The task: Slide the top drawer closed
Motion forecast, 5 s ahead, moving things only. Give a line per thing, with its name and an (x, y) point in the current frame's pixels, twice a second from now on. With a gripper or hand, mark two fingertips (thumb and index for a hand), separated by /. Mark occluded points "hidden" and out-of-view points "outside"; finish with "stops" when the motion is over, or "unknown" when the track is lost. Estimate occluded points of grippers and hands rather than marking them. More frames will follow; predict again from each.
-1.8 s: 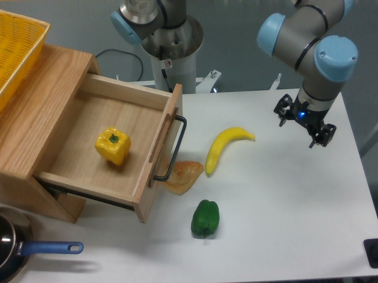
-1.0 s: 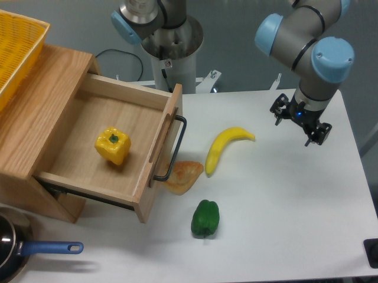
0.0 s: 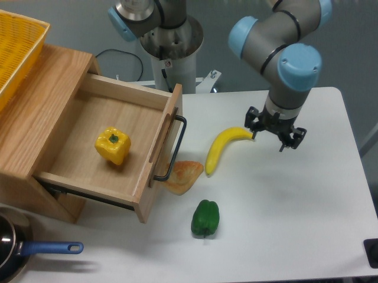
wooden drawer with black handle: (112, 145) (112, 145) (112, 145) (112, 145) (112, 145) (112, 145) (112, 145) (111, 145) (106, 143) (96, 141) (84, 138)
yellow bell pepper: (113, 146) (113, 146) (113, 146) (113, 146) (113, 146) (113, 146) (112, 146) (112, 146) (106, 144) (96, 142) (85, 139)
gripper: (278, 149)/(254, 138) (248, 158)/(237, 153) (224, 161)/(216, 158) (218, 159)/(211, 156) (205, 153)/(200, 152) (196, 150)/(193, 149) (194, 149)/(191, 148) (183, 148)/(180, 147) (176, 149)/(173, 148) (167, 150)/(163, 148) (151, 151)/(148, 149)

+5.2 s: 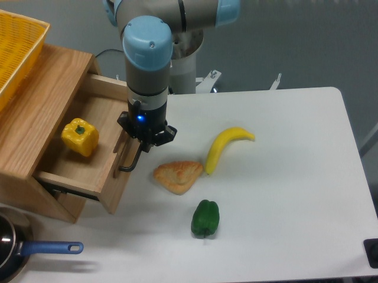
wooden drawer with black handle: (79, 137) (69, 134) (60, 131) (53, 130) (44, 127) (34, 125) (28, 123) (23, 122) stops
yellow bell pepper: (80, 137) (70, 135) (63, 133) (57, 132) (50, 130) hidden hidden hidden hidden hidden hidden
gripper: (145, 150)/(142, 149) (134, 150)/(131, 148) (125, 149)/(121, 148) (117, 148)/(114, 147) (106, 146)/(103, 145) (96, 144)/(93, 143) (91, 143)/(87, 142) (86, 142)/(82, 140) (82, 141)/(79, 139) (90, 143)/(86, 142) (149, 148)/(140, 145)

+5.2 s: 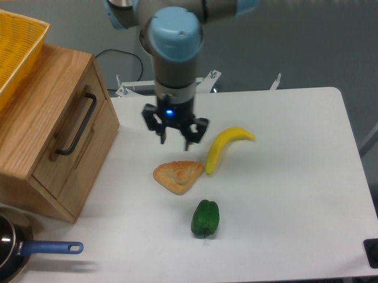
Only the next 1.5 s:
wooden drawer with black handle: (21, 121) (21, 121) (21, 121) (57, 131)
human hand: outside outside (55, 155)/(61, 146) (94, 163)/(102, 154)
gripper: (187, 148)/(162, 141) (253, 139)/(218, 128) (296, 141)/(264, 126) (314, 140)/(287, 119)

